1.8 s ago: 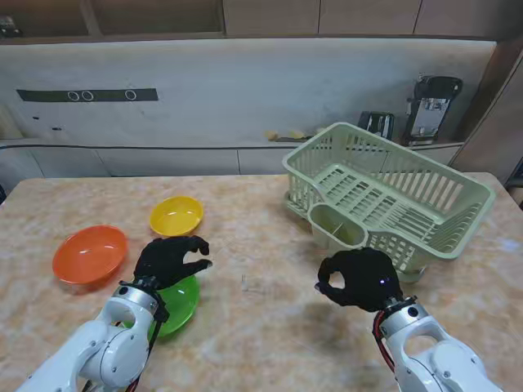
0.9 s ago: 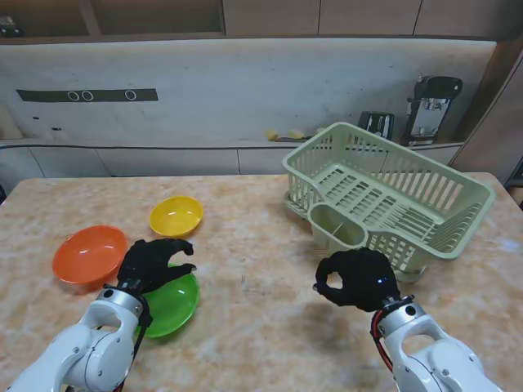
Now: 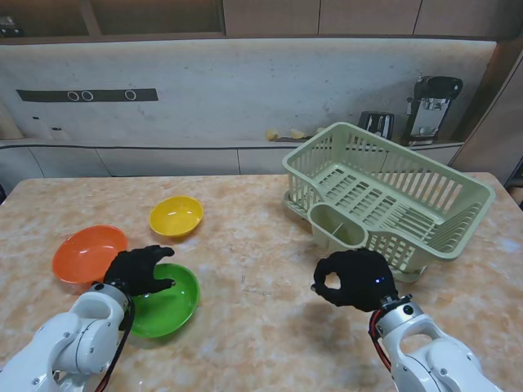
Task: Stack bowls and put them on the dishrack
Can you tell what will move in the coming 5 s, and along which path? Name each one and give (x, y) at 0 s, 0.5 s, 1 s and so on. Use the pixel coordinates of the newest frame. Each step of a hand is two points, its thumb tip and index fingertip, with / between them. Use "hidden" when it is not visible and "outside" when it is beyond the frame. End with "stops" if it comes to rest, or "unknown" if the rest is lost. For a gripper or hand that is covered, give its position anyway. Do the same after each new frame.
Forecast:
green bowl: (159, 300) (159, 300) (159, 300) (161, 298) (170, 285) (174, 286) (180, 287) (194, 287) (221, 281) (248, 278) (265, 289)
left hand: (175, 283)/(173, 253) (174, 283)/(173, 255) (174, 282)/(173, 256) (173, 280)/(172, 257) (169, 272)/(172, 251) (170, 268)/(176, 248) (173, 264)/(181, 246) (181, 261)/(189, 244) (206, 257)/(211, 238) (230, 257)/(234, 238) (249, 267)/(252, 248)
right hand: (311, 287)/(317, 283) (311, 287)/(317, 283) (311, 287)/(317, 283) (311, 287)/(317, 283) (311, 287)/(317, 283) (311, 287)/(317, 283) (311, 287)/(317, 283) (312, 286)/(319, 282) (320, 285)/(326, 281) stops

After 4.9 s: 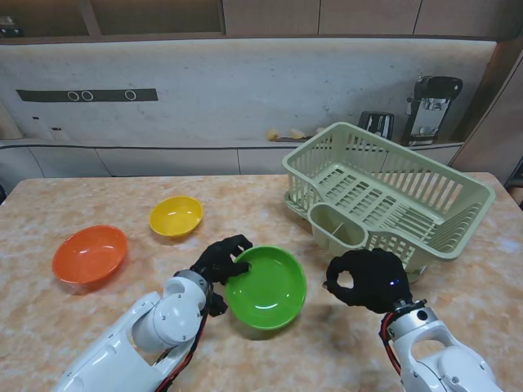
green bowl: (266, 287) (261, 294) (257, 301) stops
left hand: (249, 266)/(252, 247) (249, 272)/(253, 255) (250, 278)/(255, 263) (256, 272)/(253, 258) (247, 264)/(242, 248) (217, 253)/(212, 237) (177, 260)/(172, 239) (139, 267)/(134, 242) (121, 281)/(113, 249) (114, 279)/(108, 248) (106, 272)/(108, 248)
right hand: (323, 284)/(329, 280) (322, 285)/(328, 281) (321, 285)/(327, 281) (321, 285)/(327, 281) (321, 285)/(327, 281) (318, 286)/(324, 282) (315, 287)/(321, 283) (312, 287)/(318, 283) stops

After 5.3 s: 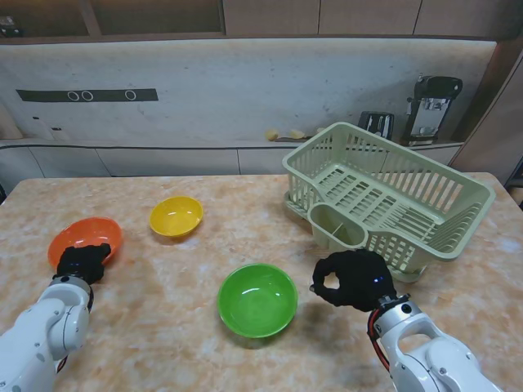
orange bowl: (85, 245) (84, 243) (79, 229) (107, 216) (156, 226) (201, 241) (234, 260) (246, 273) (249, 279) (251, 286) (254, 297)
left hand: (101, 268)/(109, 248) (92, 262)/(101, 241) (87, 252)/(94, 231) (112, 242)/(116, 221) (155, 248)/(158, 227) (194, 263)/(197, 241) (222, 281)/(227, 258) (233, 293)/(238, 272) (236, 301)/(242, 281) (238, 315)/(247, 300) (245, 333)/(252, 319)
right hand: (310, 288)/(316, 284) (310, 288)/(316, 284) (311, 288)/(316, 284) (312, 288)/(318, 284) (316, 287)/(322, 282) (318, 286)/(325, 282) (321, 285)/(327, 281) stops

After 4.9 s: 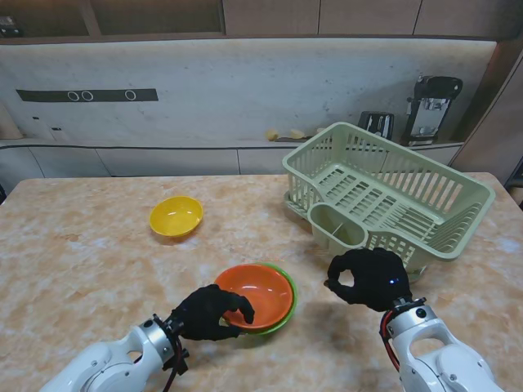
left hand: (244, 332)/(251, 321) (250, 333)/(255, 313) (248, 313)/(251, 294) (232, 282)/(231, 265) (207, 265)/(206, 244) (194, 258)/(193, 235) (190, 247)/(189, 223) (188, 244)/(190, 220) (185, 242)/(186, 221) (176, 234)/(181, 223) (172, 222)/(179, 208)

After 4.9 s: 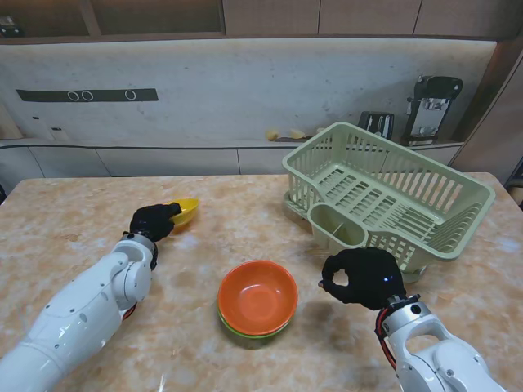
yellow bowl: (173, 213) (172, 198) (188, 195) (222, 218) (243, 246) (253, 266) (254, 275) (257, 289) (259, 293) stops
left hand: (172, 224)/(180, 210) (169, 215)/(175, 199) (183, 215)/(189, 200) (212, 238)/(219, 223) (228, 266)/(237, 253) (236, 286)/(244, 272) (237, 296)/(246, 285) (244, 316)/(249, 302) (243, 305)/(244, 289) (232, 285)/(230, 269) (223, 272)/(219, 256)
right hand: (319, 284)/(324, 280) (319, 284)/(324, 280) (319, 284)/(324, 280) (323, 284)/(329, 280) (325, 284)/(331, 279) (326, 283)/(333, 279) (326, 283)/(332, 279) (325, 283)/(332, 279) (318, 286)/(324, 282) (305, 294)/(310, 286) (285, 301)/(290, 280)

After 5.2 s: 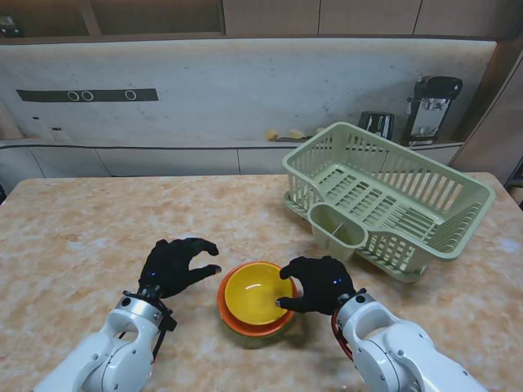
green bowl: (257, 301) (257, 301) (257, 301) (255, 301) (253, 313) (254, 321) (254, 322) (259, 313) (269, 298) (275, 274) (295, 237)
orange bowl: (257, 298) (257, 298) (257, 298) (255, 299) (253, 312) (256, 317) (255, 318) (259, 311) (269, 297) (275, 273) (295, 235)
yellow bowl: (259, 293) (259, 293) (259, 293) (257, 295) (256, 307) (258, 313) (257, 314) (262, 305) (269, 291) (276, 268) (296, 232)
left hand: (221, 269)/(217, 253) (221, 269)/(217, 253) (223, 269)/(219, 254) (224, 268)/(220, 254) (223, 267)/(219, 253) (221, 268)/(217, 253) (218, 268)/(213, 253) (215, 266)/(210, 252) (214, 262)/(209, 248) (215, 259)/(210, 246) (217, 259)/(212, 246)
right hand: (276, 302)/(282, 276) (275, 294)/(285, 261) (270, 293)/(284, 267) (272, 294)/(284, 269) (268, 302)/(271, 274) (267, 302)/(269, 274) (266, 297)/(267, 273) (271, 281)/(269, 266) (276, 264)/(274, 249) (282, 240)/(281, 225) (303, 203)/(302, 188)

